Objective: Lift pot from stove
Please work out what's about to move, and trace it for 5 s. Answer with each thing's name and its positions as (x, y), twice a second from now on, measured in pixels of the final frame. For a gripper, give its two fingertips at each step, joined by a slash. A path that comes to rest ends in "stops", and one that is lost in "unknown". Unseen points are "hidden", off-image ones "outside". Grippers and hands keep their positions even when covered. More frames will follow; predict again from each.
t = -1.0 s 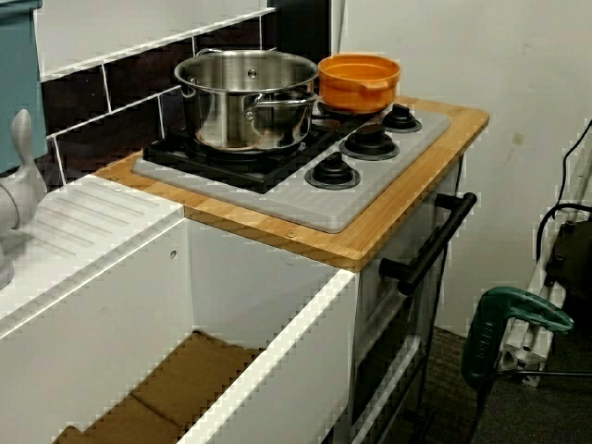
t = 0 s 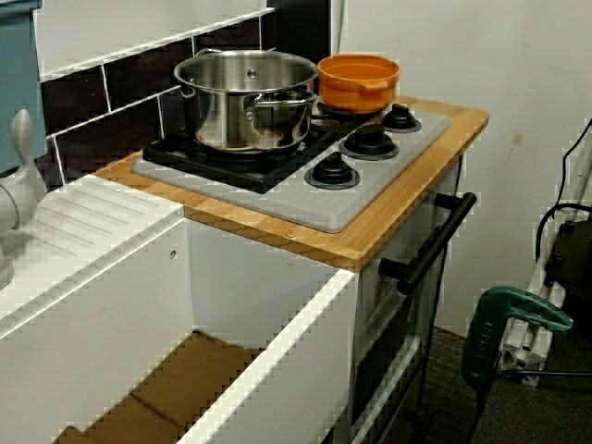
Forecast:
orange pot: (358, 83) (358, 83) (358, 83) (358, 83) (358, 83) (358, 83) (361, 81) (365, 79) (374, 65) (380, 46) (369, 17)
black robot gripper: outside outside (386, 40)/(422, 32) (388, 51)/(424, 44) (384, 63)/(418, 59) (379, 75)/(413, 73) (384, 80)/(409, 78) (391, 83)/(407, 81) (399, 67)/(414, 66) (406, 50)/(422, 51) outside

